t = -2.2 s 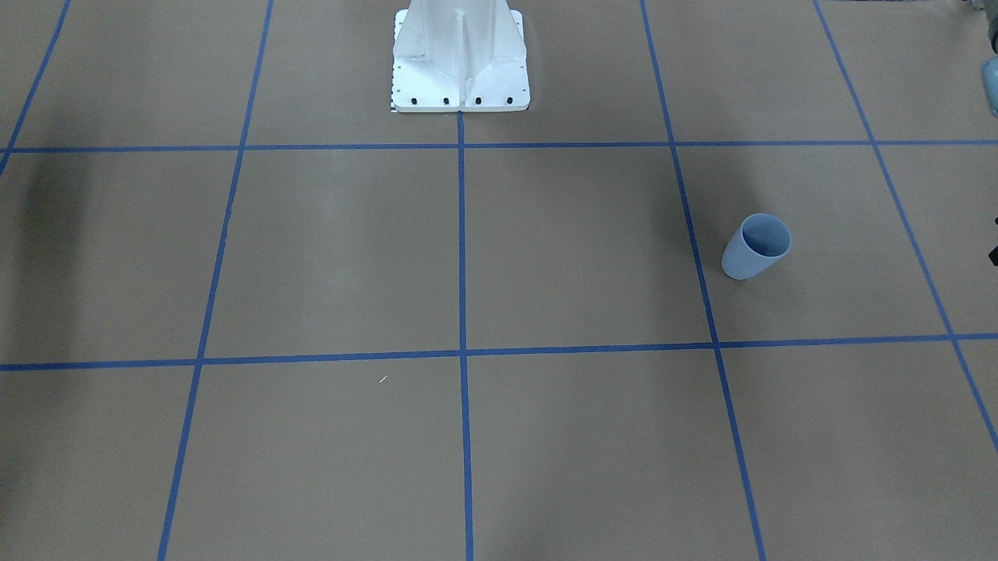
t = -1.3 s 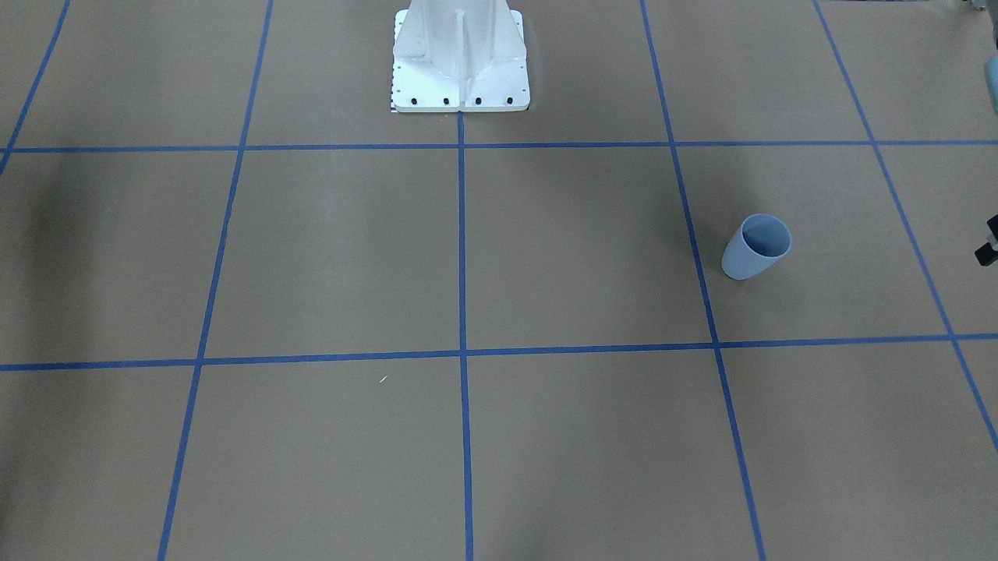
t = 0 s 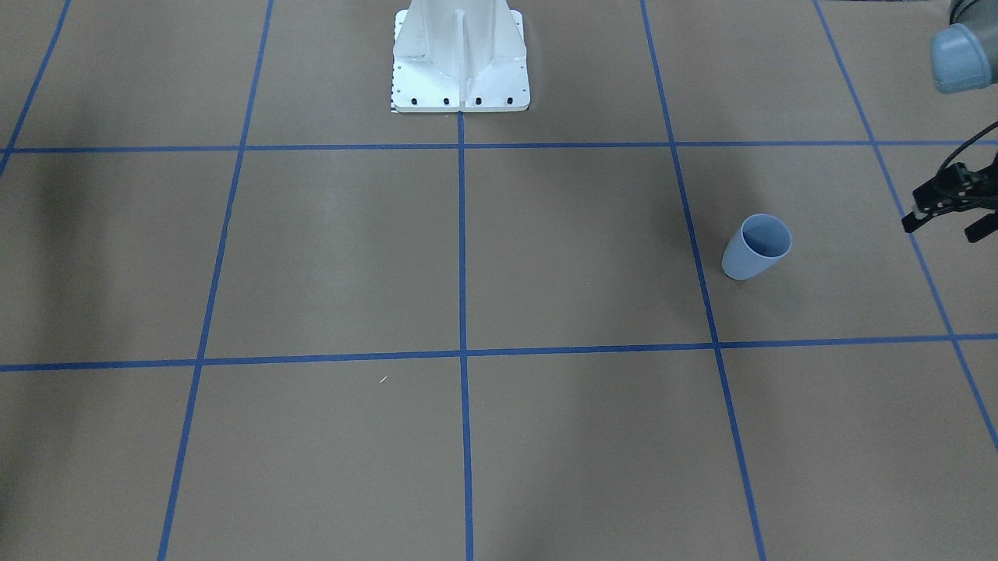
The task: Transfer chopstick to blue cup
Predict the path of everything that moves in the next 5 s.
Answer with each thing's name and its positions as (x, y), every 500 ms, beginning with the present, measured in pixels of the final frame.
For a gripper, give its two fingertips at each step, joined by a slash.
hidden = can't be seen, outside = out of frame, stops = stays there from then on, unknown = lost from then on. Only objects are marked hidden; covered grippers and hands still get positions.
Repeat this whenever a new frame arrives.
blue cup: (755, 248) (755, 248) (752, 247) (748, 246) (683, 247) (579, 248) (476, 249) (456, 246) stops
robot's left gripper: (962, 239)/(903, 229) (864, 242)/(809, 235) (820, 248)/(767, 241) (788, 251)/(752, 247) (735, 253)/(732, 253) (595, 248)/(592, 248) (488, 247)/(485, 248) (479, 244)/(476, 244) (495, 238)/(467, 239) (567, 211)/(509, 210) (631, 215)/(574, 213)

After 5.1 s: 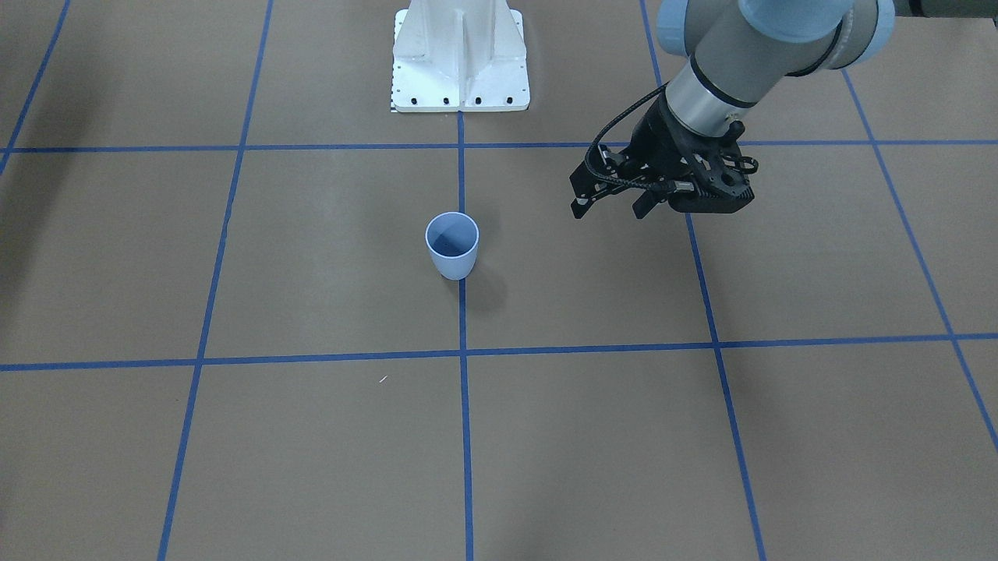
robot's left gripper: (632, 215)/(576, 214) (634, 218)/(578, 217) (635, 221)/(579, 222) (638, 228)/(582, 229) (635, 231)/(580, 233) (632, 233)/(576, 234) stops

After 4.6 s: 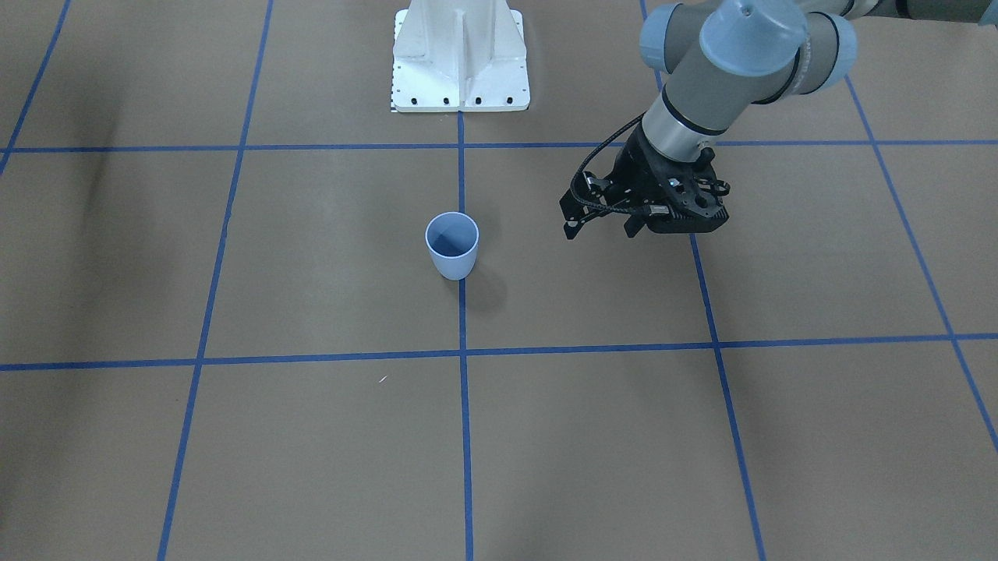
pink chopstick: hidden hidden hidden (336, 154) (381, 165) (426, 177) (427, 190) (426, 203) (424, 216) stops
robot's left gripper: (624, 234)/(569, 234) (626, 235)/(571, 236) (628, 237)/(573, 238) (628, 238)/(574, 240) (630, 239)/(575, 240) (631, 240)/(576, 242) (630, 240)/(576, 242) (630, 240)/(576, 242) (631, 241)/(577, 243) (681, 261)/(623, 261) (841, 311)/(776, 304)
robot's right gripper: outside (3, 112)/outside (206, 85)/(201, 84) (335, 80)/(330, 79) (390, 90)/(385, 90) (410, 122)/(405, 121) (419, 143)/(413, 142) (437, 158)/(406, 153) (405, 182)/(343, 173) (227, 258)/(159, 256) (61, 320)/outside

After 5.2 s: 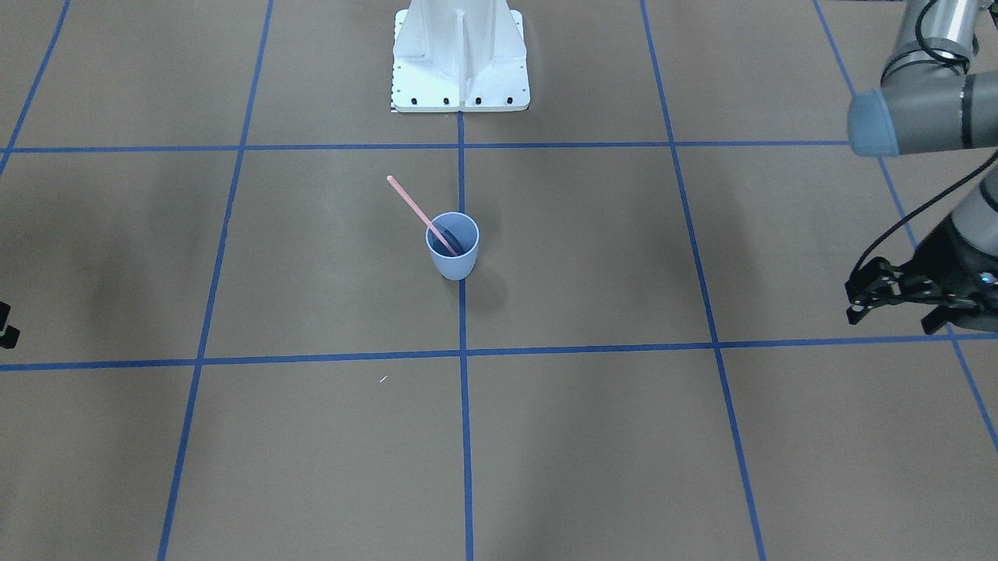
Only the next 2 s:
robot's left gripper: (916, 329)/(847, 319) (993, 317)/(928, 300) (984, 255)/(924, 238) (982, 236)/(923, 219) (984, 230)/(925, 214)
robot's right gripper: (11, 345)/outside outside outside outside outside

